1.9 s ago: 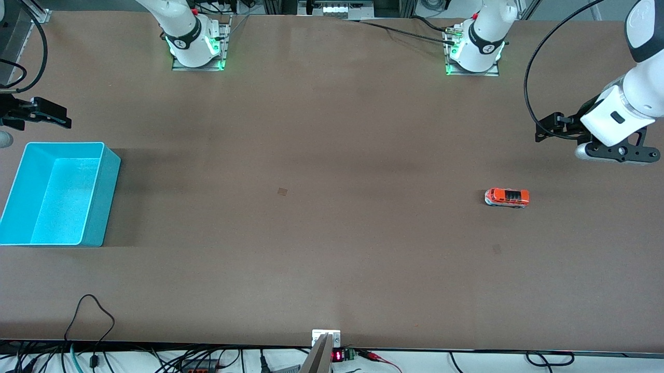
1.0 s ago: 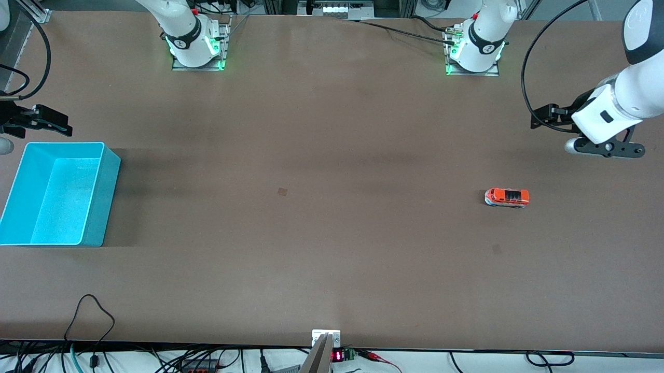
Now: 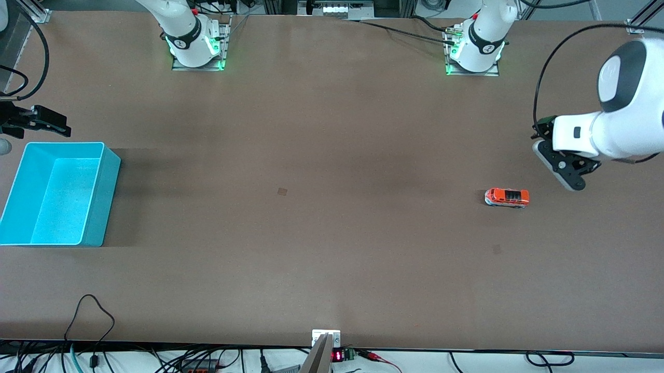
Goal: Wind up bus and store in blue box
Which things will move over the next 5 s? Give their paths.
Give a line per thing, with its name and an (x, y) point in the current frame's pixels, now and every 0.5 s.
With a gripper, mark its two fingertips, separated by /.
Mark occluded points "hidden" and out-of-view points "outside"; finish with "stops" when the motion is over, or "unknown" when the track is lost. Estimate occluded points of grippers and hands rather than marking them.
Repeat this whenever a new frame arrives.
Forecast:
orange toy bus: (507, 197) (507, 197) (507, 197) (507, 196) (506, 195) (516, 194) (540, 193) (568, 194) (566, 194) (514, 192) (433, 191)
robot's left gripper: (536, 137)/(559, 164) (536, 180)/(544, 209) (517, 180)/(521, 207) (509, 180)/(512, 204) (509, 187)/(510, 201) (513, 187)/(515, 201) (542, 185)/(545, 199) (572, 186)/(576, 200) (574, 185)/(578, 203) (579, 179)/(584, 206) (587, 165)/(596, 192)

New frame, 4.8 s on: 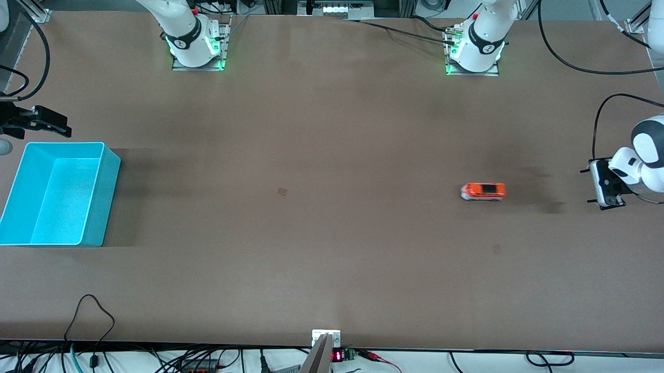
orange toy bus: (483, 192) (364, 189) (239, 187) (155, 185) (136, 184) stops
robot's left gripper: (583, 172)/(590, 199) (592, 153)/(605, 179) (591, 140)/(614, 163) (574, 123)/(607, 140) (530, 128)/(570, 136) (545, 140)/(586, 136) (546, 139)/(586, 136) (544, 136)/(584, 134) (545, 131)/(586, 129) stops
robot's right gripper: (25, 135)/(68, 133) (25, 135)/(68, 133) (25, 136)/(68, 134) (26, 137)/(68, 135) (33, 141)/(75, 139) (55, 152)/(93, 149) (88, 162)/(121, 153) (103, 184)/(125, 161) (120, 191)/(130, 164) (127, 186)/(135, 161) (127, 192)/(135, 167)

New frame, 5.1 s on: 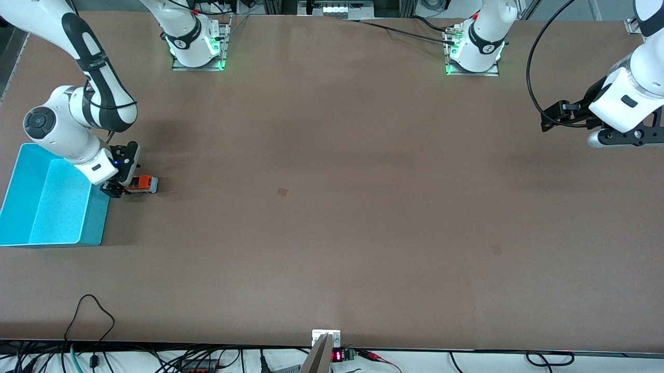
orange toy bus: (136, 184) (137, 185) (138, 185) (111, 181) (68, 173) (52, 174) (59, 177) (64, 177) stops
robot's right gripper: (127, 193)/(136, 168) (135, 196)/(142, 173) (137, 193)/(142, 179) (137, 196)/(149, 184) (65, 185)/(84, 180) (41, 181)/(59, 180) (56, 182)/(72, 183) (58, 181)/(75, 182) (45, 182)/(74, 184) (7, 177)/(43, 176) (14, 152)/(54, 149)

